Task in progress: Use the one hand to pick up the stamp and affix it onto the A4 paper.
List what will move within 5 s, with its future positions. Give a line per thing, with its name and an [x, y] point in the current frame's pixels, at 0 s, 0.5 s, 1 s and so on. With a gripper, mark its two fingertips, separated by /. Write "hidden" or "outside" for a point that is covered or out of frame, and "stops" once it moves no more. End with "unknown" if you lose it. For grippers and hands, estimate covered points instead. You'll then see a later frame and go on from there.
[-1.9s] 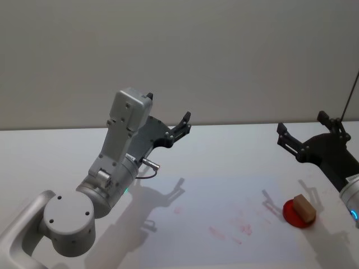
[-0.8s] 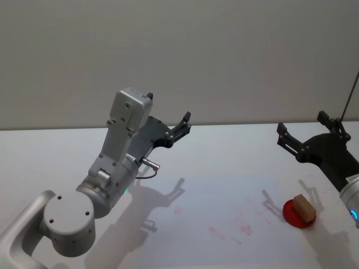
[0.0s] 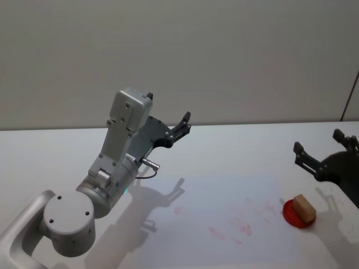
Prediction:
robot's right gripper: [296, 148]/[333, 135] [304, 175]/[339, 161] [305, 195]/[339, 179] [300, 207]/[333, 191] [294, 210]/[327, 194] [287, 212]/[319, 196] [285, 213]/[317, 198] [287, 213]/[319, 198] [287, 213]/[315, 200] [296, 210]/[309, 205] [301, 209]/[308, 206]

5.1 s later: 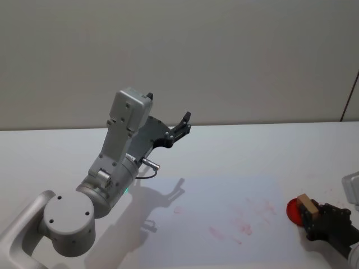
wooden stamp: [307, 208] [309, 208] [311, 206] [302, 187] [284, 185] [263, 196] [244, 207] [241, 209] [243, 208] stops
robot's right gripper: [302, 209]/[309, 206] [304, 211]/[312, 208] [305, 208]/[313, 205] [299, 186]/[307, 183] [277, 184]/[285, 181] [253, 201]/[260, 197] [239, 209]/[246, 205] [236, 211]/[243, 207] [238, 209]/[245, 205] [240, 210]/[247, 206] [241, 213]/[248, 208]

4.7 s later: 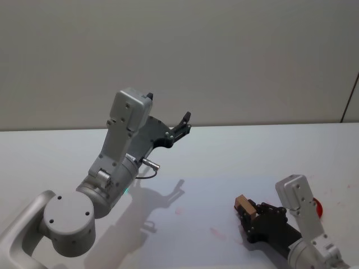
wooden stamp: [245, 208] [246, 209] [243, 207] [235, 195] [238, 179] [266, 174] [294, 180] [309, 192] [310, 196] [311, 199] [310, 202]
robot's right gripper: [241, 211]/[248, 207] [242, 214]/[249, 210] [241, 213]/[247, 209] [229, 198]/[236, 194] [233, 183]/[241, 180] [261, 178]/[269, 174] [289, 183]/[297, 180] [304, 195]/[312, 191] [308, 201]/[316, 197] [307, 202]/[314, 198] [304, 204]/[311, 201]

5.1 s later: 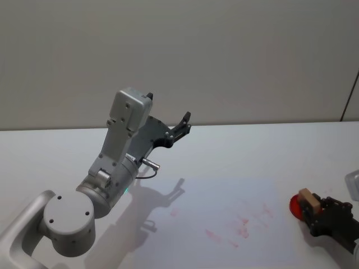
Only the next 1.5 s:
robot's right gripper: [302, 205]/[311, 200] [292, 202]/[316, 190] [287, 187]/[320, 173] [283, 158]/[318, 145]

